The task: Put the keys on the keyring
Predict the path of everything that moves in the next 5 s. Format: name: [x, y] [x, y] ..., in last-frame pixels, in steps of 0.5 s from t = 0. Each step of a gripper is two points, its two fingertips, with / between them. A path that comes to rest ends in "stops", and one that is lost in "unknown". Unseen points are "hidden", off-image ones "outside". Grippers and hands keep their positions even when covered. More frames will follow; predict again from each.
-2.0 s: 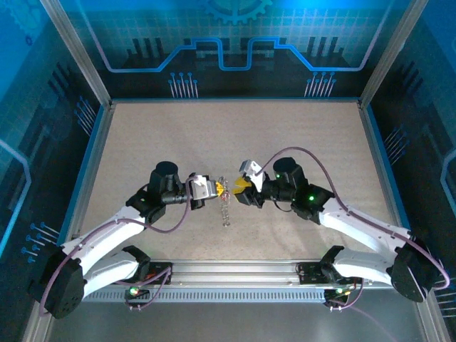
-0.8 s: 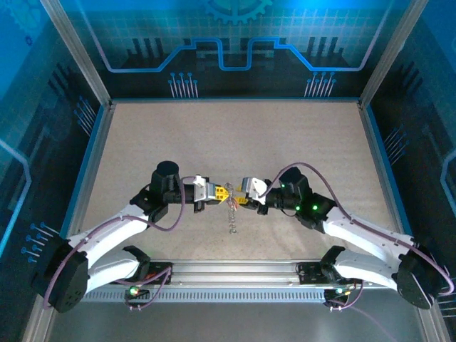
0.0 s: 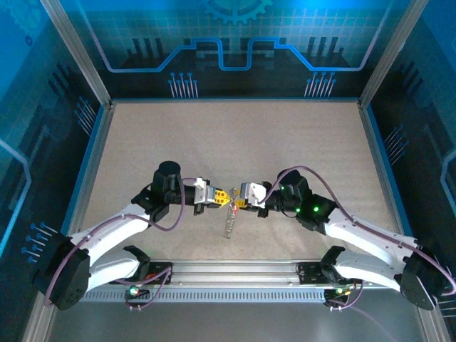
robot's right gripper: [236, 201]/[236, 194] [235, 204]/[236, 197] [234, 201]/[234, 197] [235, 201]/[235, 201] [232, 201]/[232, 201] [233, 204]/[233, 199] [235, 202]/[235, 199] [234, 201]/[235, 199] [237, 201]/[237, 201] stops

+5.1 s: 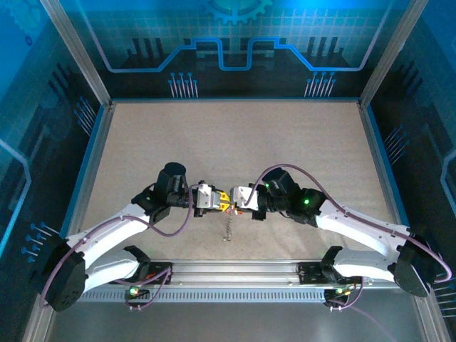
red-headed key: [236, 211] [237, 209] [237, 204] [232, 204] [240, 207] [239, 207] [237, 207] [233, 202] [234, 202] [235, 204] [236, 205]
robot's left gripper: [229, 200]/[229, 205] [230, 202]/[230, 202] [232, 198]/[232, 198] [234, 197]/[234, 198] [233, 192]/[233, 201] [233, 197]/[232, 203] [232, 199]/[232, 200] [232, 195]/[232, 196] [233, 196]/[233, 197] [234, 195]/[234, 196] [230, 196]/[230, 201]
robot's right gripper: [235, 204]/[235, 204] [234, 204]/[234, 201] [239, 202]/[239, 197] [237, 199]/[237, 198] [238, 199]/[238, 199] [235, 200]/[235, 199] [234, 200]/[234, 199] [237, 200]/[238, 195] [234, 198]/[235, 195] [234, 196]/[234, 196] [234, 200]/[234, 199]

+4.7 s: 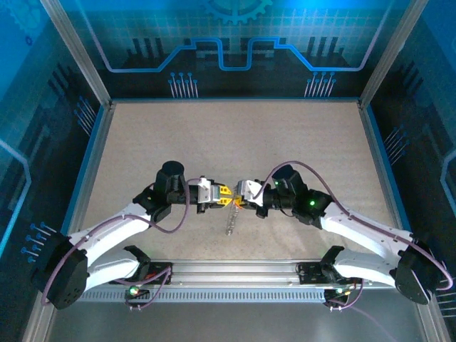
yellow-headed key: [229, 203] [229, 203] [230, 204] [229, 201] [227, 199] [228, 200] [228, 200] [234, 201] stops

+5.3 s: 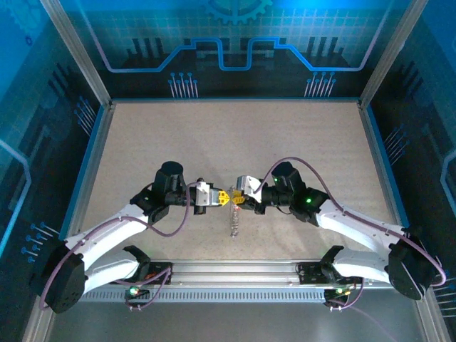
red-headed key: [236, 207] [226, 209] [220, 211] [227, 207] [234, 206] [232, 205] [234, 205] [236, 209] [236, 208] stops
yellow-headed key: [234, 202] [231, 204] [225, 208] [229, 207] stops

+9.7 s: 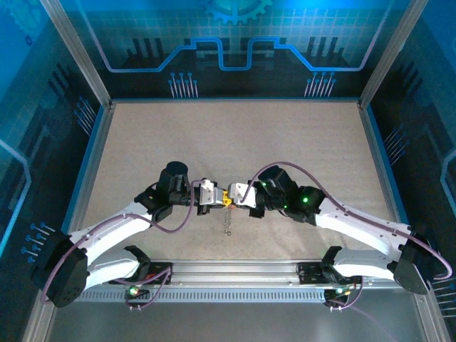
large metal keyring with small rings: [229, 211] [233, 209] [233, 209] [233, 210] [234, 212] [236, 213] [235, 210] [235, 205] [241, 197] [244, 195] [253, 198]
red-headed key: [233, 206] [235, 205] [235, 204] [234, 205] [230, 205] [230, 206] [232, 204] hidden hidden hidden [239, 191]
yellow-headed key: [227, 205] [229, 204] [230, 203] [230, 202] [231, 203] [230, 204] [229, 204] hidden hidden hidden [239, 195]
robot's left gripper: [232, 199]/[232, 201] [233, 198]/[233, 199] [235, 197]/[235, 198] [235, 197]/[235, 198] [235, 197]/[235, 198] [234, 199]/[234, 200] [234, 199]/[234, 200] [233, 191]/[233, 202] [222, 171]/[228, 190] [175, 147]/[200, 158] [171, 149]/[196, 158]
robot's right gripper: [235, 200]/[235, 200] [240, 200]/[241, 196] [240, 209]/[241, 198] [236, 209]/[237, 196] [235, 205]/[235, 202] [242, 198]/[242, 198] [239, 196]/[239, 196] [240, 185]/[240, 184] [246, 176]/[246, 175] [245, 177]/[245, 176] [260, 172]/[260, 171]

